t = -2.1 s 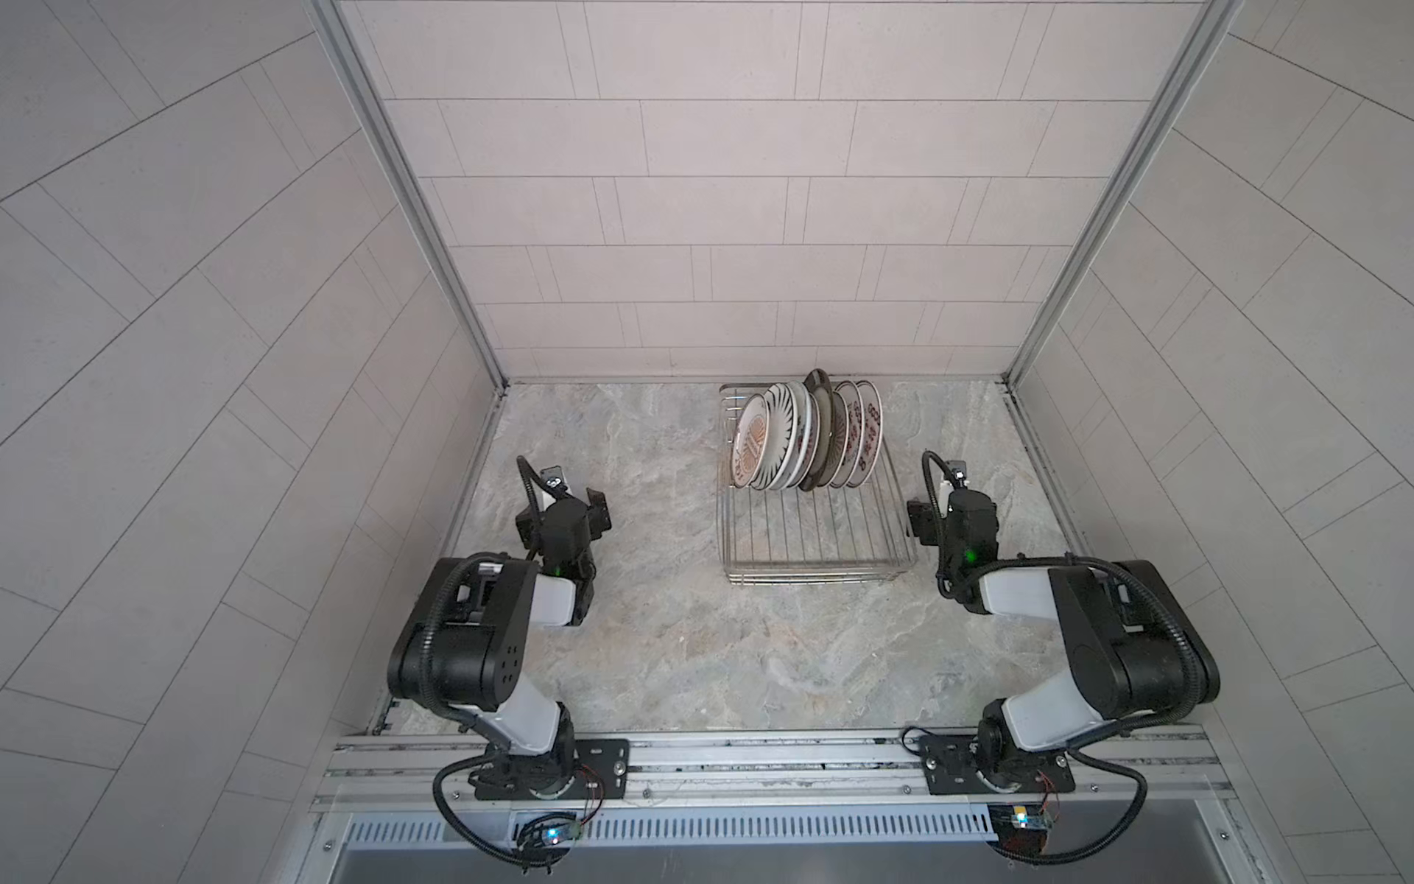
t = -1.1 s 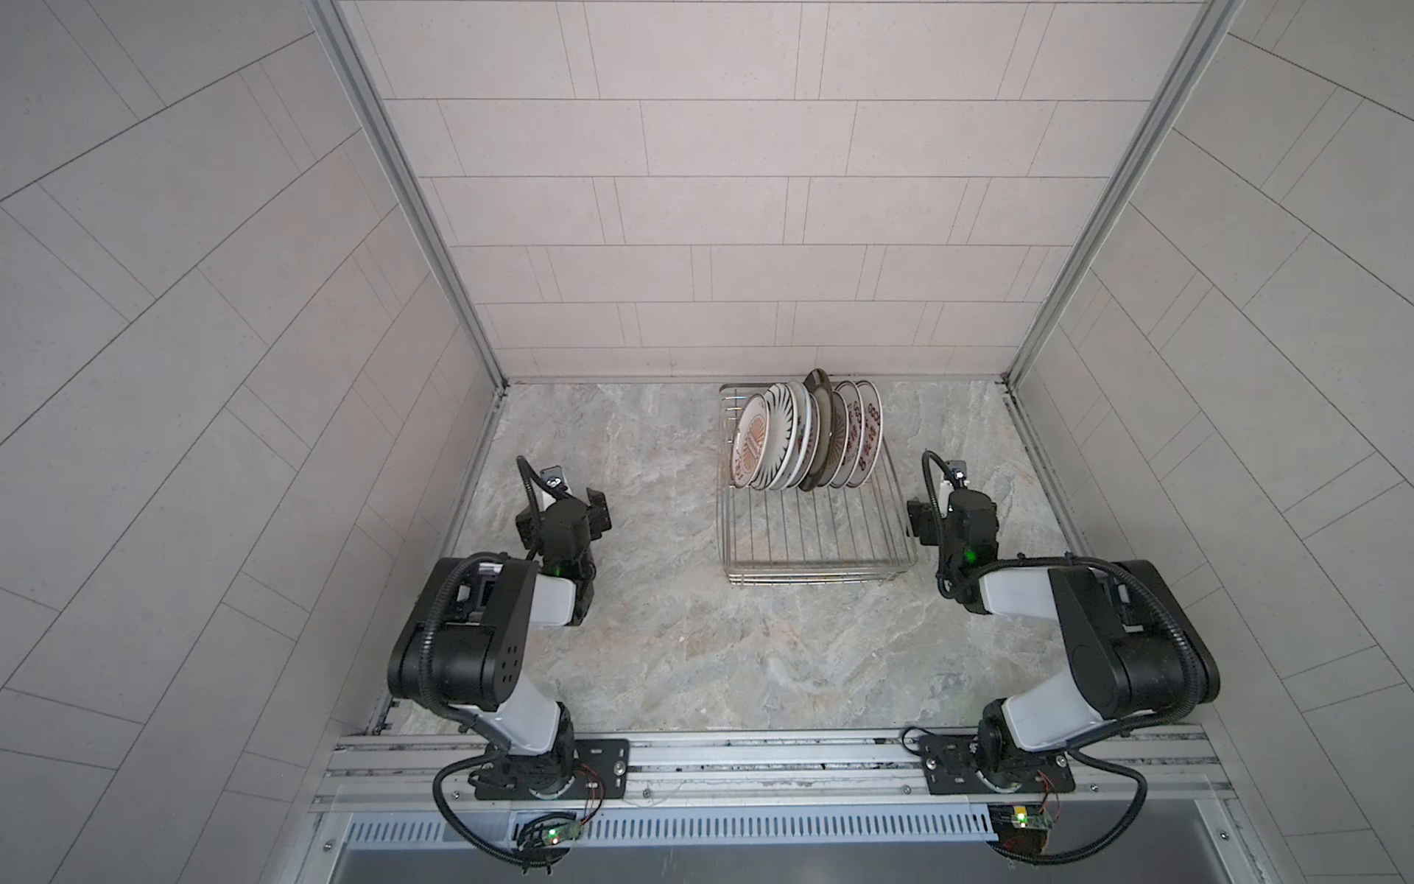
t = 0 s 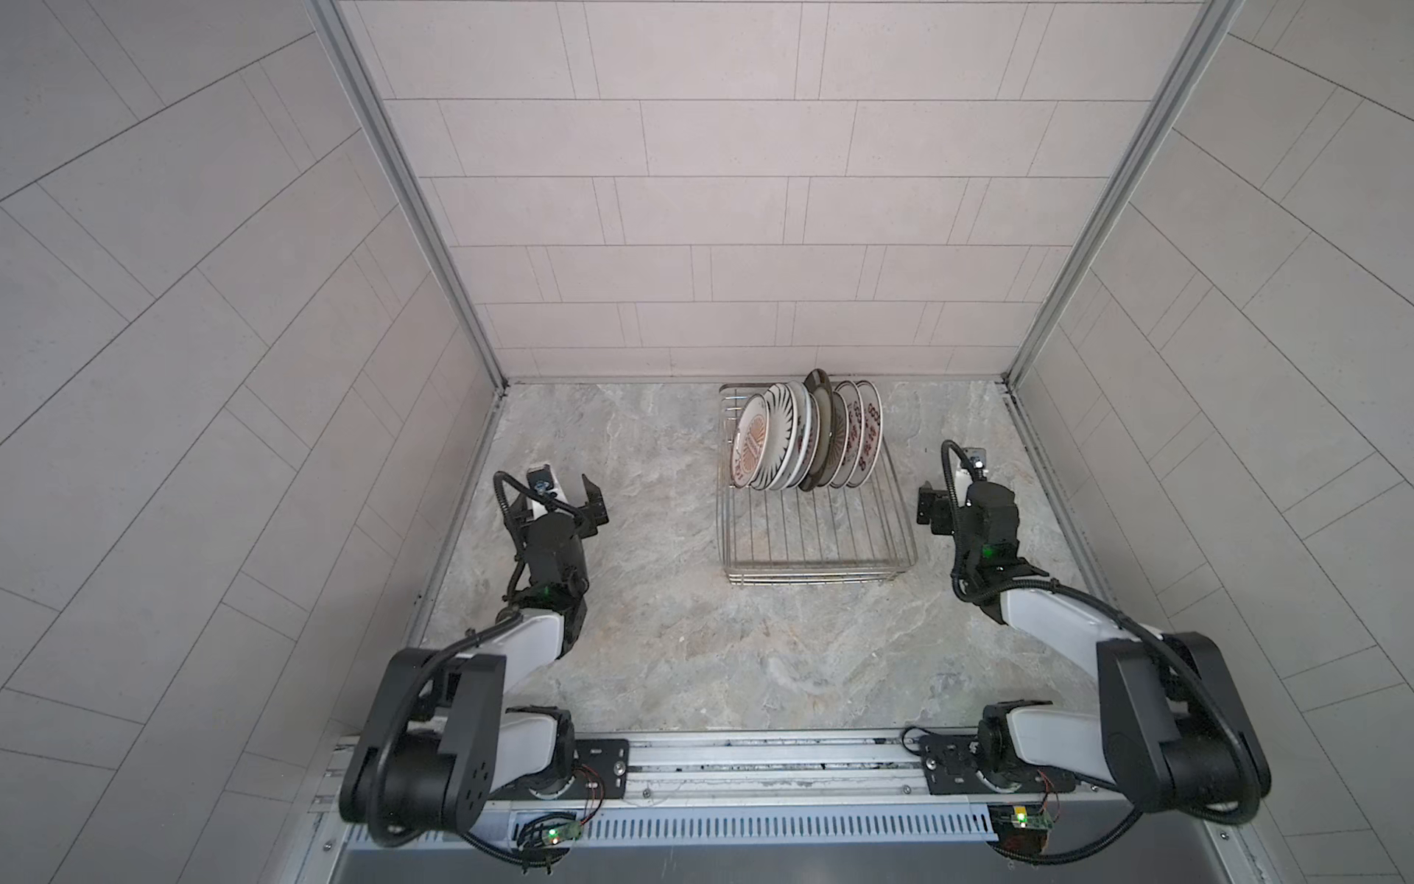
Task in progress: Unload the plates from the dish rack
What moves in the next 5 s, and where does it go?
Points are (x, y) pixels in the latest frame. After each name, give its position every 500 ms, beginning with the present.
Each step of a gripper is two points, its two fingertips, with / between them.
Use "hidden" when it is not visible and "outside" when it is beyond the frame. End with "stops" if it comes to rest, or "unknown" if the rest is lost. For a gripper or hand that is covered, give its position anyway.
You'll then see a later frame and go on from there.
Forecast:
left gripper: (521, 482)/(583, 473) (546, 495)/(592, 471) (549, 498)/(575, 507) (541, 499)/(570, 510) (536, 489)/(593, 480) (565, 463)/(624, 455) (619, 455)/(661, 438) (654, 451)/(698, 443) (681, 453)/(725, 453) stops
right gripper: (923, 486)/(979, 486) (992, 482)/(1036, 513) (963, 495)/(1010, 513) (923, 484)/(975, 492) (865, 450)/(916, 449) (826, 421)/(865, 419) (809, 398)/(840, 396) (807, 403)/(833, 400) (809, 407)/(832, 405) (809, 409)/(824, 407) (809, 415)/(820, 413)

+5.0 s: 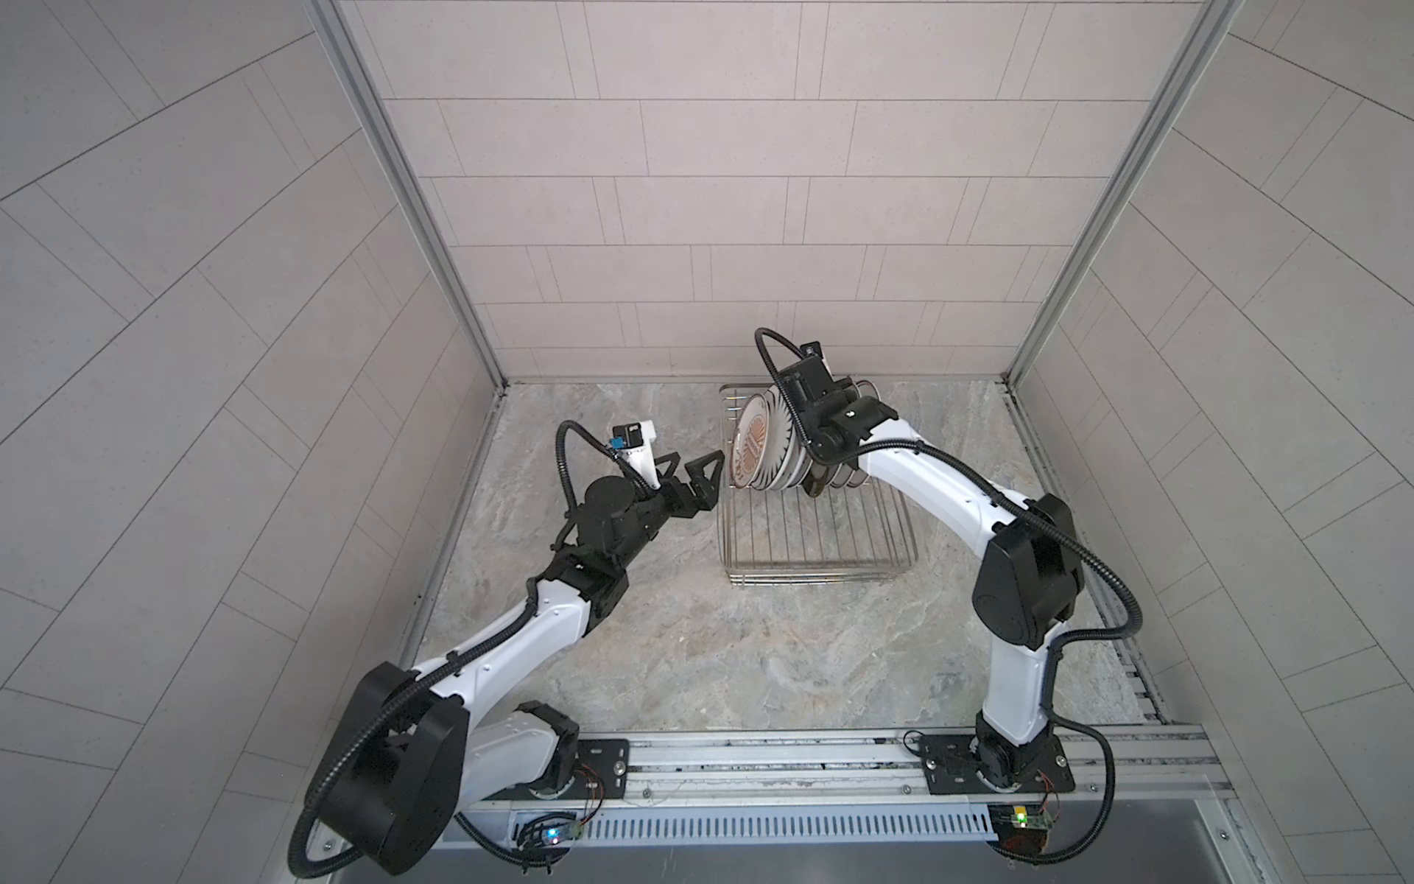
cream plate with dark patterned rim: (817, 435) (832, 428) (852, 444) (871, 477) (847, 498) (811, 513) (782, 513) (766, 508) (764, 508) (762, 509) (762, 524)
left gripper: (678, 453)/(722, 451) (676, 453)/(721, 449) (664, 457)/(710, 450) (661, 478)/(702, 469) (683, 499)/(721, 496) (704, 518)/(739, 521) (707, 520)/(729, 526) (709, 518)/(716, 526) (715, 519)/(711, 526) (713, 520)/(709, 526) (710, 530)/(706, 535)
right gripper: (809, 415)/(820, 413) (829, 406)/(840, 404) (857, 437)/(868, 436) (890, 480)/(900, 481) (880, 491)/(887, 498) (853, 495)/(860, 506) (824, 493)/(831, 504) (808, 488)/(815, 499) (806, 488)/(813, 499) (802, 488)/(812, 500) (792, 495)/(819, 513)

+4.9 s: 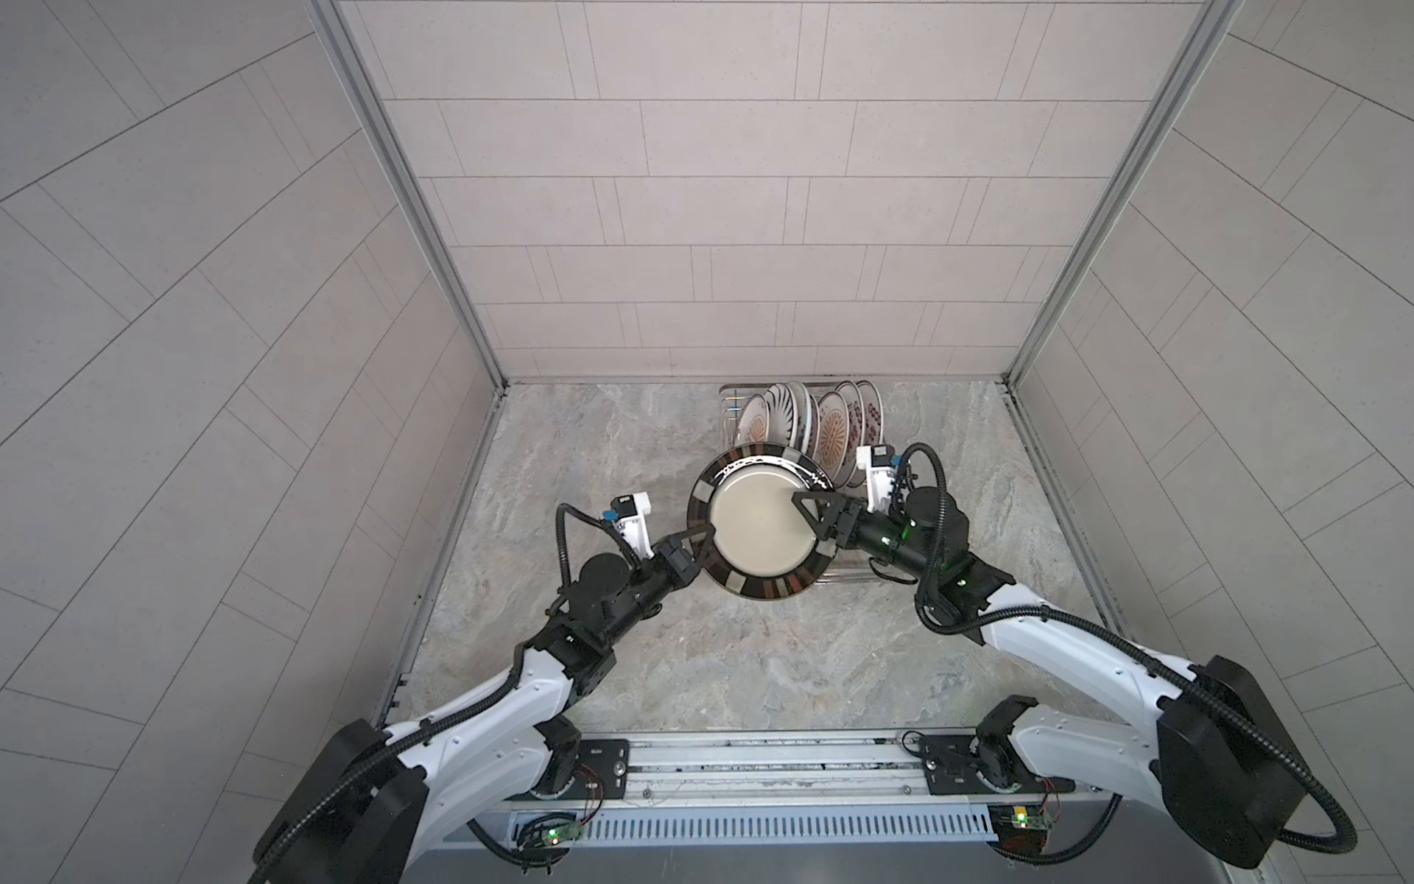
cream plate with dark patterned rim: (762, 522) (753, 523) (742, 522) (678, 482) (636, 488) (620, 498) (605, 505) (597, 499) (591, 485) stops
left gripper: (711, 530)/(707, 535) (699, 530)/(696, 536) (685, 530)/(683, 537) (632, 508)/(632, 517) (599, 515)/(599, 524) (584, 520)/(585, 527) (570, 523)/(572, 530) (563, 518)/(565, 524) (558, 506)/(561, 512) (557, 495)/(559, 502) (558, 490)/(563, 506)
right gripper: (791, 495)/(815, 511) (808, 493)/(834, 513) (828, 491)/(853, 513) (769, 526)/(815, 499) (714, 548)/(758, 533) (680, 545)/(726, 530) (663, 548)/(705, 534) (658, 548)/(700, 535) (657, 547)/(699, 535) (659, 547)/(701, 535) (669, 558)/(712, 545)

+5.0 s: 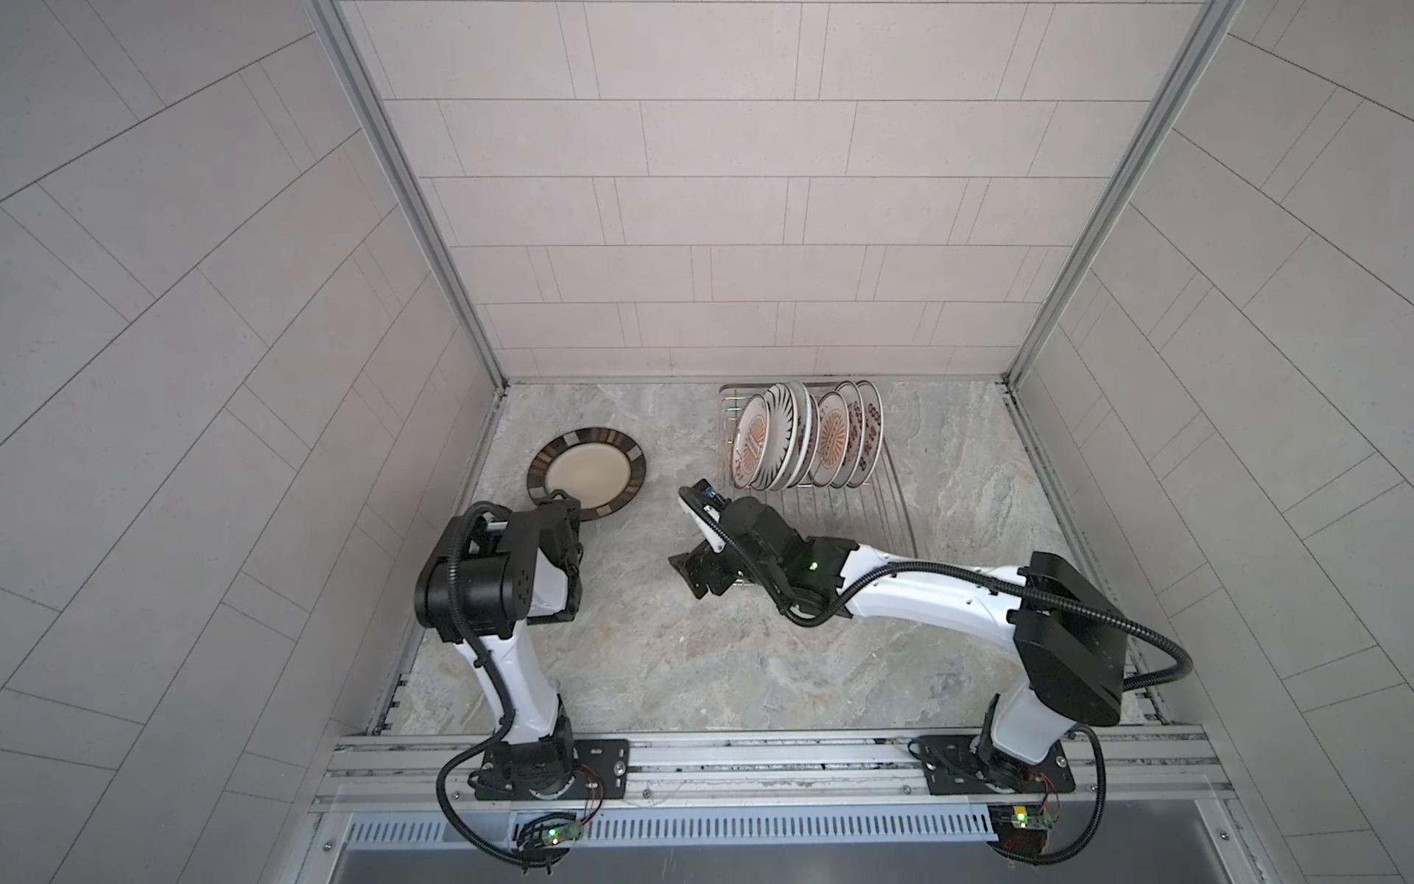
left gripper: (559, 491)/(563, 506) (550, 480)/(561, 506) (545, 481)/(552, 508) (560, 461)/(564, 493) (631, 461)/(643, 470) (669, 478)/(704, 484) (698, 492)/(745, 503) (699, 490)/(748, 499) (698, 486)/(749, 493) (700, 486)/(751, 493) (707, 478)/(757, 485)
right gripper: (669, 557)/(711, 544) (669, 575)/(716, 557) (692, 572)/(741, 556) (726, 557)/(777, 552) (756, 526)/(809, 532) (785, 486)/(838, 491) (802, 445)/(851, 449) (781, 429)/(825, 430) (759, 414)/(797, 412) (758, 415)/(787, 411) (758, 420)/(785, 415)

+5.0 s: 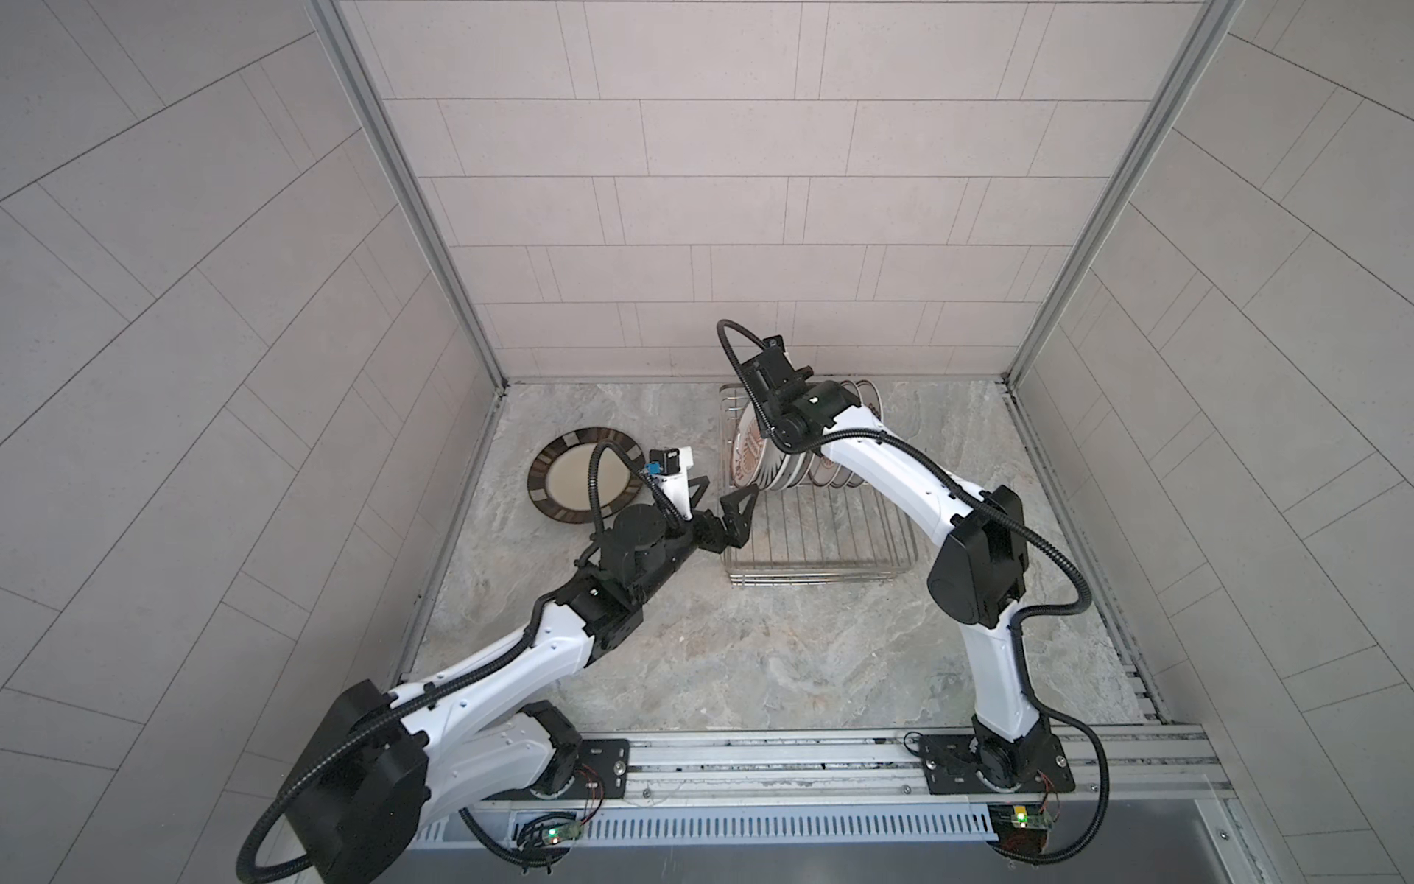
white plate with blue stripes: (778, 435) (778, 435) (778, 435) (778, 435) (777, 436) (775, 440) (775, 444) (778, 446) (791, 448) (810, 459) (819, 472)
left gripper: (707, 477)/(758, 484) (709, 475)/(760, 484) (709, 472)/(758, 482) (706, 472)/(756, 483) (700, 474)/(753, 485) (698, 475)/(752, 486) (694, 473)/(748, 484) (693, 474)/(748, 485) (702, 480)/(754, 495) (709, 492)/(757, 510) (716, 507)/(759, 526)
right gripper: (758, 420)/(784, 415) (760, 420)/(784, 415) (763, 420)/(786, 415) (764, 422)/(785, 417) (765, 424)/(780, 421) (767, 426)/(778, 424) (768, 431)/(779, 429) (774, 433)/(784, 431) (790, 434)/(798, 433) (819, 438)/(827, 444) (847, 440)/(854, 449)

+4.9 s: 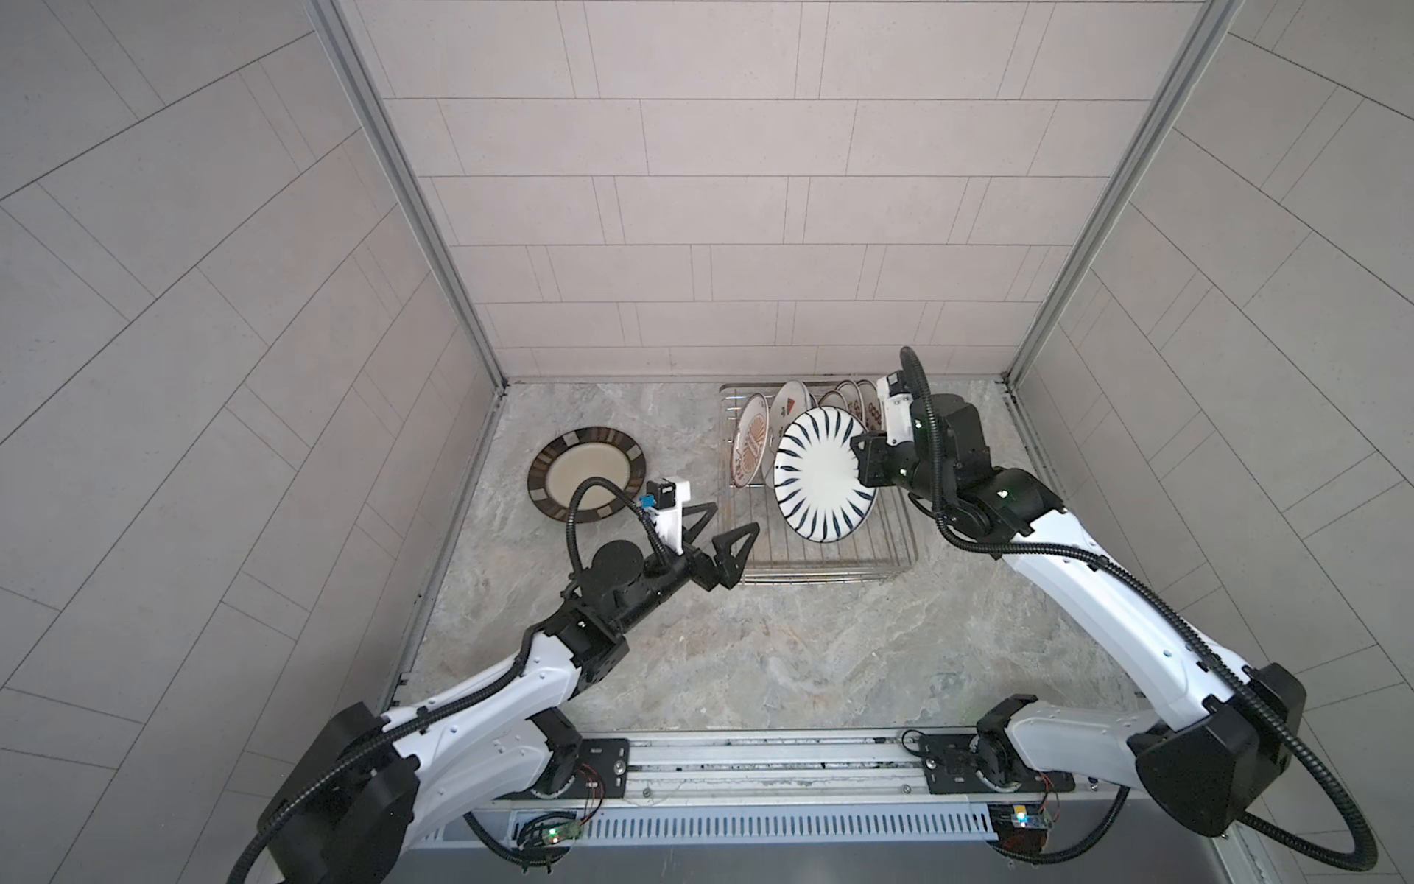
white plate with blue stripes: (824, 473) (800, 466) (792, 466) (782, 472) (773, 482) (770, 484) (766, 488) (743, 492) (693, 483) (644, 475) (614, 482)
left gripper: (716, 504)/(760, 524) (718, 519)/(753, 533) (729, 510)/(739, 518) (737, 494)/(736, 506) (740, 487)/(736, 499) (738, 485)/(733, 496) (733, 488)/(730, 498) (710, 491)/(708, 501) (664, 488)/(661, 498) (617, 485)/(615, 496) (589, 495)/(588, 506)
right gripper: (851, 442)/(857, 451) (833, 433)/(842, 442) (826, 435)/(834, 444) (815, 439)/(824, 448) (804, 447)/(813, 454) (796, 447)/(808, 451) (789, 448)/(809, 449) (783, 454)/(812, 451) (775, 463)/(811, 456) (766, 471)/(809, 461) (738, 499)/(784, 483)

